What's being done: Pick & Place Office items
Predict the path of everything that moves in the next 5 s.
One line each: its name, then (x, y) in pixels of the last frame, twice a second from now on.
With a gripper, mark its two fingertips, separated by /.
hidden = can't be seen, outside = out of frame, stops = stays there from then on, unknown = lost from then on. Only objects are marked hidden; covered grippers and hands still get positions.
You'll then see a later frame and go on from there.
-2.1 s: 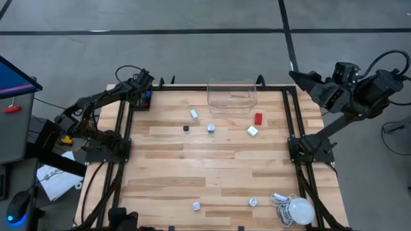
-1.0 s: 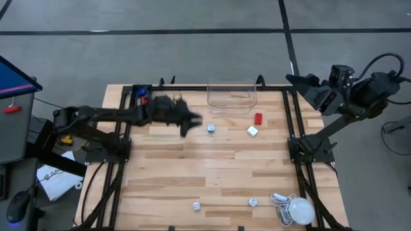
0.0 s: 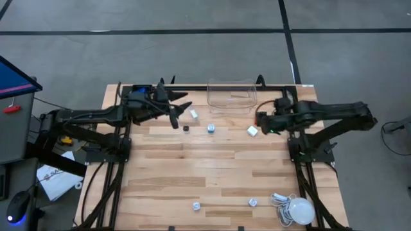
red USB stick: (258, 119) hidden hidden hidden hidden hidden hidden (248, 154) (232, 161) (223, 166) (221, 164)
robot's left gripper: (188, 93)/(192, 101) (186, 95)/(189, 104) (186, 96)/(189, 105) (186, 95)/(189, 103) (186, 95)/(189, 103) (186, 95)/(189, 103) (186, 99)/(189, 107) (189, 123)/(189, 132) (208, 146)/(203, 155) (216, 157)/(207, 165) (218, 156)/(209, 164)
robot's right gripper: (260, 117)/(276, 118) (257, 122)/(272, 122) (252, 122)/(266, 123) (250, 123)/(263, 123) (255, 120)/(265, 120) (260, 121)/(265, 121) (258, 141)/(263, 140) (246, 156)/(249, 158) (230, 162)/(230, 165) (224, 170)/(223, 172) (220, 163)/(220, 166)

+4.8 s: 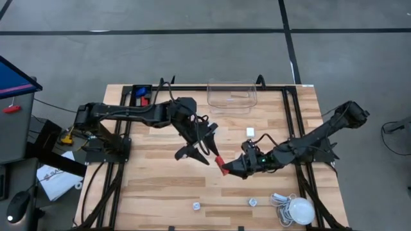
red USB stick: (222, 166) (219, 162) (217, 159) (206, 150) (182, 132) (159, 114) (145, 103) (145, 103) (145, 103) hidden hidden
robot's left gripper: (218, 156)/(209, 165) (218, 156)/(209, 164) (217, 156)/(213, 159) (213, 157)/(211, 159) (196, 131)/(195, 133) (163, 95)/(165, 96) (149, 96)/(151, 96) (137, 99)/(139, 98) (139, 96)/(143, 92) (163, 88)/(167, 87) (177, 96)/(179, 99)
robot's right gripper: (222, 166)/(221, 169) (218, 158)/(218, 160) (215, 157)/(215, 160) (216, 158)/(215, 160) (223, 179)/(226, 181) (235, 176)/(239, 179) (241, 169)/(246, 172) (250, 158)/(254, 161) (251, 156)/(254, 159) (250, 156)/(255, 159) (244, 164)/(249, 165)

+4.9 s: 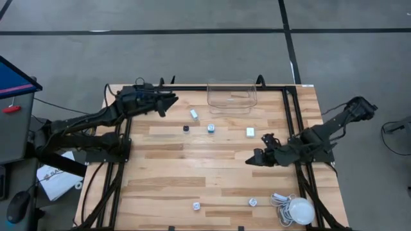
small white cube charger: (252, 202) (252, 202) hidden hidden hidden hidden hidden hidden hidden hidden (241, 87)
robot's left gripper: (176, 94)/(179, 97) (174, 96)/(176, 100) (174, 99)/(174, 103) (175, 104)/(174, 108) (169, 105)/(167, 109) (171, 110)/(168, 115) (171, 110)/(168, 115) (170, 109)/(168, 114) (170, 106)/(168, 112) (169, 100)/(169, 105) (169, 99)/(168, 105)
robot's right gripper: (245, 163)/(251, 163) (232, 175)/(237, 175) (256, 200)/(264, 195) (250, 208)/(261, 199) (249, 210)/(257, 198) (248, 211)/(256, 199) (250, 203)/(253, 199) (227, 167)/(232, 164) (227, 92)/(231, 91) (226, 88)/(231, 88) (237, 89)/(241, 88)

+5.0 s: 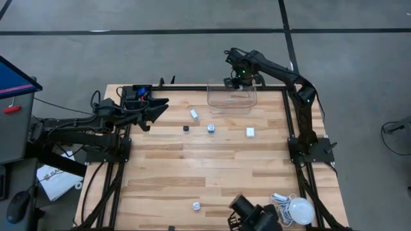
small white cube charger: (241, 87) (240, 91) (238, 94) (233, 95) stops
robot's left gripper: (169, 99)/(168, 105) (169, 99)/(168, 104) (169, 98)/(168, 104) (169, 99)/(168, 104) (170, 102)/(170, 107) (171, 105)/(170, 111) (172, 112)/(170, 118) stops
robot's right gripper: (237, 89)/(241, 88) (235, 96)/(239, 96) (235, 96)/(239, 96) (229, 89)/(238, 88) (214, 110)/(220, 104) (209, 137)/(212, 129) (207, 132)/(208, 124) (207, 130)/(207, 121) (209, 131)/(209, 122) (208, 131)/(209, 123) (209, 131)/(209, 127)

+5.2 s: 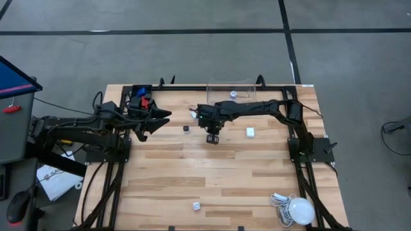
blue and white cube charger: hidden hidden hidden (238, 82) (238, 94) (238, 98) (236, 97) (237, 96) hidden hidden hidden
robot's right gripper: (210, 132)/(210, 131) (207, 135)/(207, 135) (220, 100)/(220, 100) (238, 76)/(238, 76) (240, 92)/(240, 92) (239, 95)/(239, 95) (236, 94)/(237, 94) (237, 86)/(239, 85) (239, 93)/(242, 92) (240, 113)/(248, 111) (244, 133)/(255, 134)

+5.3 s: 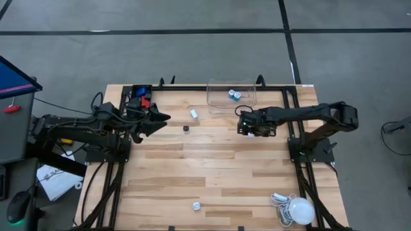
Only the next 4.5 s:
large white square charger: (250, 132) (250, 132) (250, 132) hidden hidden (225, 96) (227, 95) (219, 98) hidden hidden
robot's left gripper: (171, 117)/(167, 123) (170, 115)/(166, 120) (170, 115)/(166, 120) (170, 112)/(167, 118) (170, 110)/(167, 115) (170, 109)/(167, 114) (169, 107)/(167, 113) (169, 107)/(166, 112) (169, 108)/(166, 114) (169, 114)/(165, 119)
robot's right gripper: (245, 133)/(256, 134) (246, 135)/(257, 135) (246, 135)/(252, 135) (235, 119)/(241, 118) (223, 97)/(228, 95) (221, 98)/(226, 96) (222, 94)/(227, 92) (217, 94)/(226, 89) (198, 111)/(206, 103) (192, 119)/(201, 114)

